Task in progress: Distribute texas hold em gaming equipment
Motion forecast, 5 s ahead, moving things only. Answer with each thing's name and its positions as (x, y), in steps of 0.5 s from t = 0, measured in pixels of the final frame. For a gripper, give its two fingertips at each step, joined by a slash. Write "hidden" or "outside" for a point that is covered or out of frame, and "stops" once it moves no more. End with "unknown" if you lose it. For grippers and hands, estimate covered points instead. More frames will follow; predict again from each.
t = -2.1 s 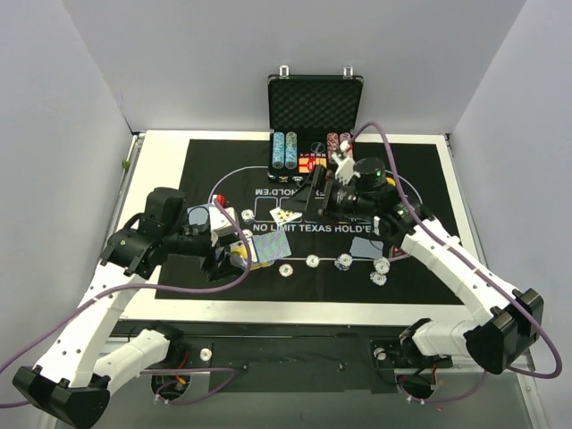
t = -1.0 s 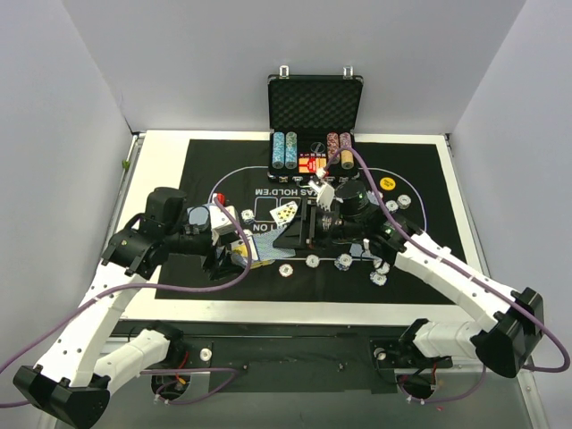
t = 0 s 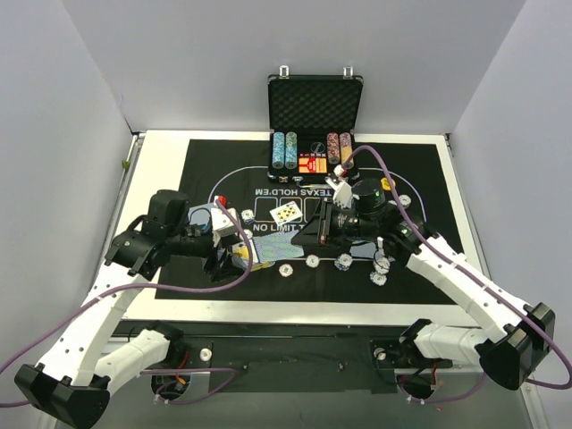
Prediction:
blue-backed playing card: (284, 245) (292, 242) (302, 236) (318, 205) (291, 209) (281, 217) hidden (300, 223) stops
right gripper: (290, 240)/(291, 242) (299, 238)/(300, 240) (311, 230)/(312, 232) (325, 198)/(326, 200) (291, 198)/(293, 199) (272, 211)/(275, 211) (273, 220)/(277, 220) (276, 221)/(285, 218) (271, 197)/(282, 199) (289, 213)/(294, 219) (293, 231)/(296, 238)

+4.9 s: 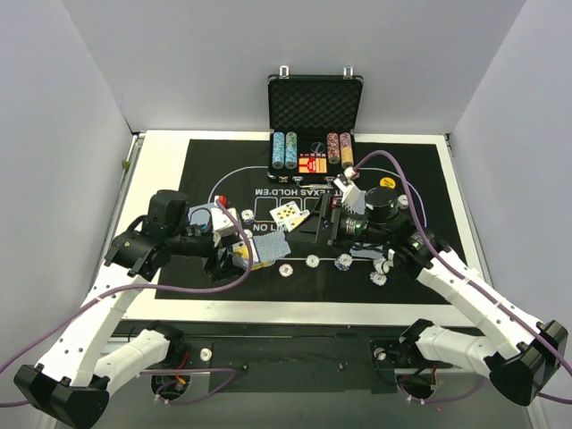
blue-backed playing card: (272, 246) (272, 243) (273, 241) (279, 238) (292, 233) (309, 221) (315, 209) (294, 216) (301, 222) (307, 228) (307, 229)
right gripper: (297, 228)/(300, 236) (269, 247)/(271, 251) (274, 244)/(275, 246) (282, 240)/(283, 241) (297, 235)/(298, 237) (314, 221)/(315, 223) (313, 203)/(316, 204) (292, 210)/(294, 210) (293, 222)/(296, 221) (295, 233)/(298, 233) (290, 239)/(300, 237)

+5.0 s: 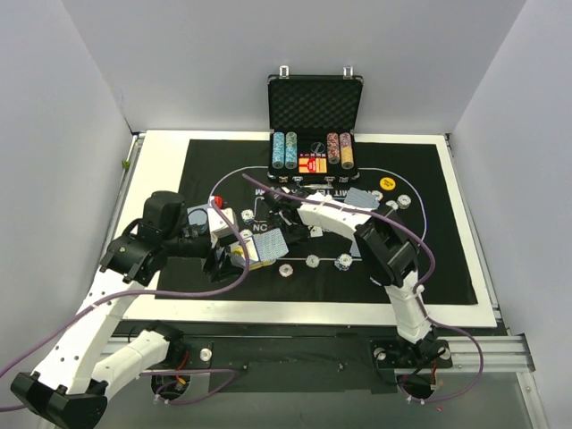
blue-backed playing card: (270, 244) (269, 245) (269, 248) (270, 248) (270, 247) (274, 244) (283, 240) (295, 234) (307, 227) (312, 212) (310, 212)
right gripper: (290, 240)/(300, 237) (302, 189)/(311, 193) (285, 219)/(304, 230) (269, 236)/(273, 241) (266, 244)/(267, 247) (273, 242)/(274, 244) (287, 238)/(288, 240) (301, 231)/(302, 232) (315, 222)/(316, 224) (320, 207)/(321, 208) (317, 206)/(318, 207)

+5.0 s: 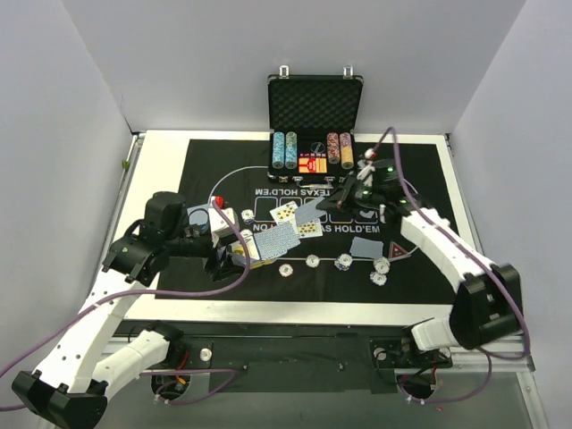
blue-backed playing card: (310, 212) hidden hidden (286, 240) stops
right gripper: (316, 206)/(317, 207) (302, 228)/(303, 230) (296, 230)/(302, 236) (300, 216)/(308, 221) (307, 200)/(324, 215) (282, 229)/(296, 235) (277, 239)/(281, 242) (282, 237)/(283, 239) (293, 226)/(294, 228) (293, 214)/(295, 216) (298, 218)/(300, 220)

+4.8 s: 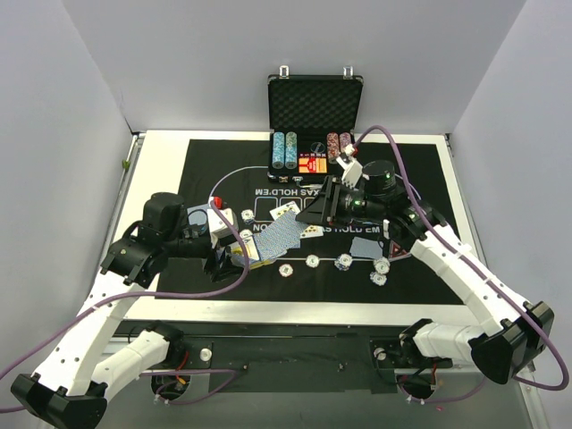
blue-backed playing card: (286, 231) (284, 232) (282, 235) (281, 236) (281, 236) (282, 236) (282, 237) (283, 242) (285, 243) (292, 234) (297, 226)
right gripper: (296, 217)/(297, 219) (304, 219)/(306, 223) (294, 228)/(297, 232) (288, 236)/(291, 239) (290, 241)/(292, 243) (293, 242)/(294, 245) (293, 246)/(294, 249) (295, 251)/(296, 253) (297, 253)/(298, 255) (305, 244)/(305, 246) (310, 229)/(311, 231)

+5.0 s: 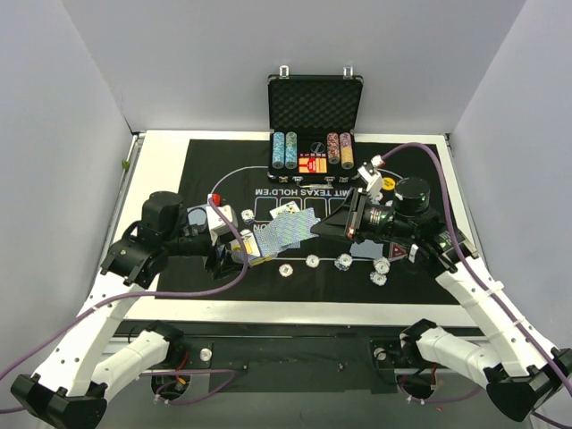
yellow card box with deck: (254, 248) (252, 252) (250, 257) (249, 263) (248, 263) (248, 263) (248, 263) (248, 262) (243, 275) (239, 283) (235, 286)
blue-backed playing card: (297, 226) (313, 178) (301, 209) (290, 241) (290, 241) (290, 241) (290, 241) hidden (290, 241) stops
left gripper: (241, 235)/(246, 265) (240, 240)/(244, 270) (238, 246)/(242, 275) (236, 251)/(240, 281) (236, 251)/(241, 281) (237, 251)/(241, 281) (238, 250)/(242, 280) (238, 250)/(243, 280) (237, 266)/(240, 292) (234, 273)/(234, 296) (230, 274)/(228, 296)
right gripper: (310, 229)/(311, 231) (324, 181)/(325, 183) (312, 210)/(314, 212) (299, 241)/(302, 243) (299, 201)/(307, 206) (290, 232)/(297, 238) (286, 250)/(292, 255) (277, 256)/(283, 262) (314, 242)/(321, 248) (327, 239)/(335, 243) (334, 237)/(343, 240)

